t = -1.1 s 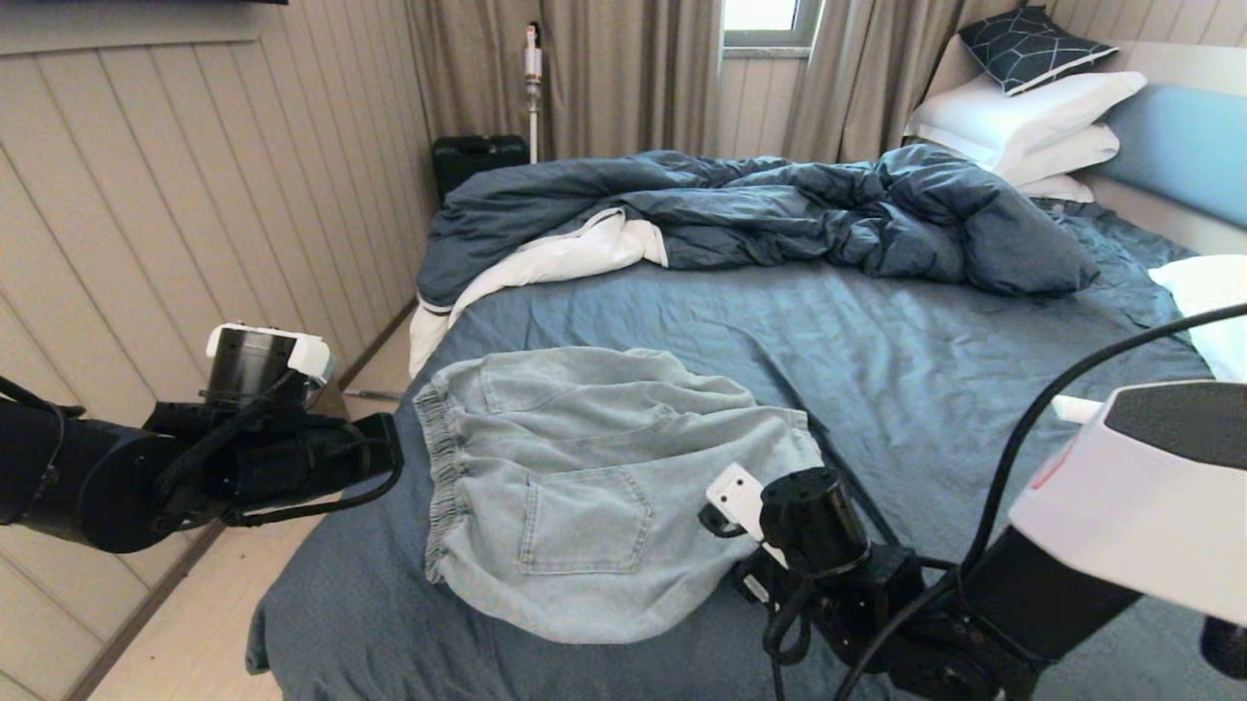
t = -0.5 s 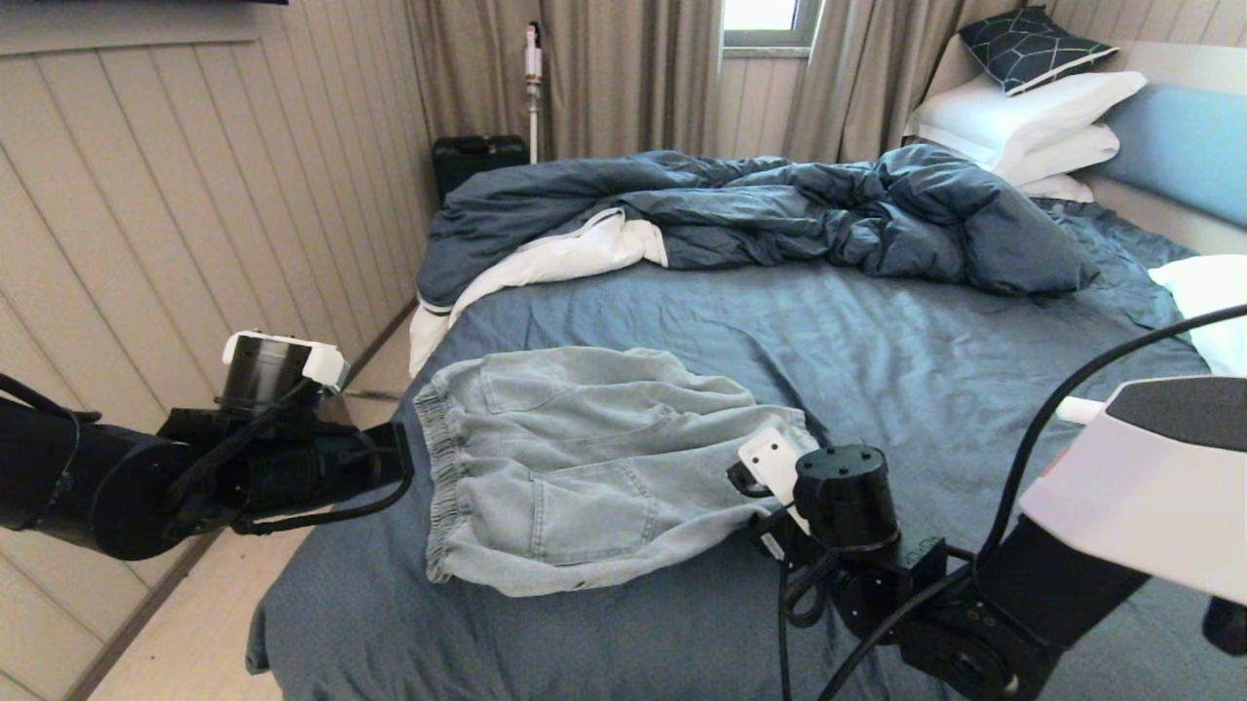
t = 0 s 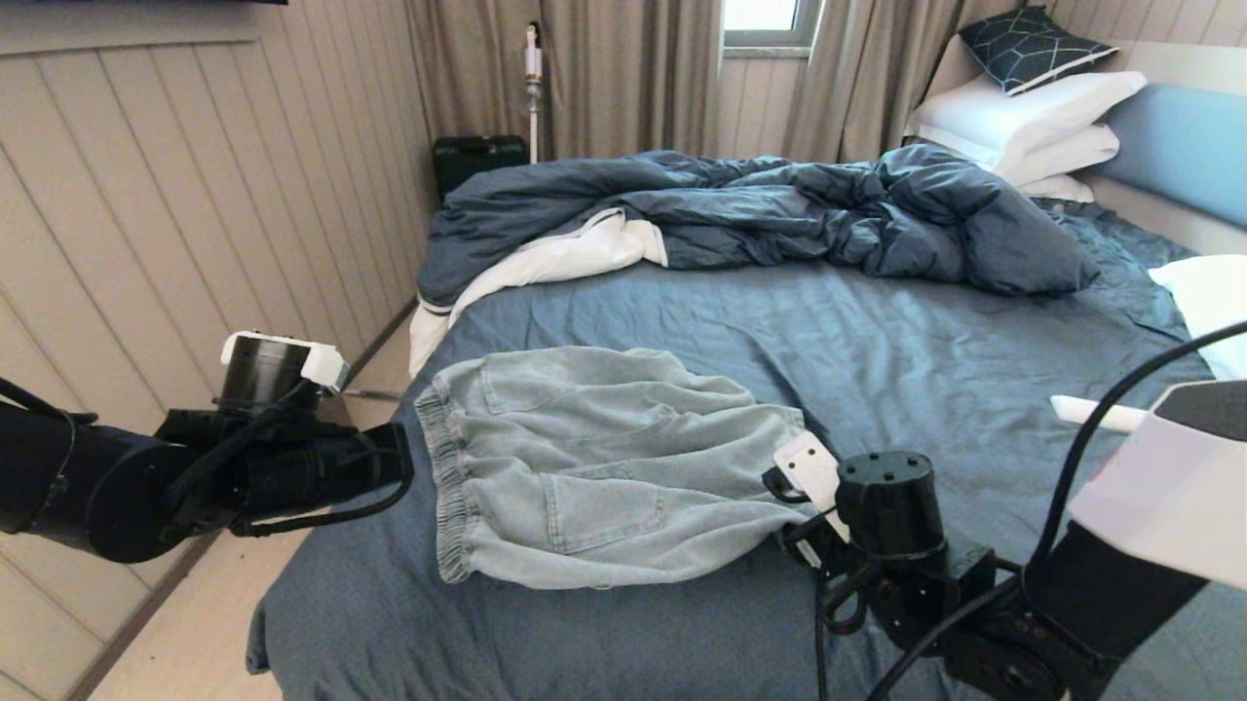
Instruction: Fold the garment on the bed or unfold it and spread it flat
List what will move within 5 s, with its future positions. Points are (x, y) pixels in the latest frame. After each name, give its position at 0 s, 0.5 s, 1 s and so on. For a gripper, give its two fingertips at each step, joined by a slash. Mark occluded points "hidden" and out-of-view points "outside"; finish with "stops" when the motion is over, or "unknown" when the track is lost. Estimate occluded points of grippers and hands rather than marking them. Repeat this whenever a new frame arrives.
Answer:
robot's left gripper: (399, 462)/(401, 461) (399, 461)/(401, 461) (393, 452)/(394, 451) (270, 362)/(272, 361) outside outside outside outside outside outside outside
robot's right gripper: (791, 513)/(870, 463) (819, 599)/(894, 528) (858, 588)/(949, 516) (935, 399)/(1003, 380) (1109, 463)/(1114, 464) outside outside outside outside outside outside

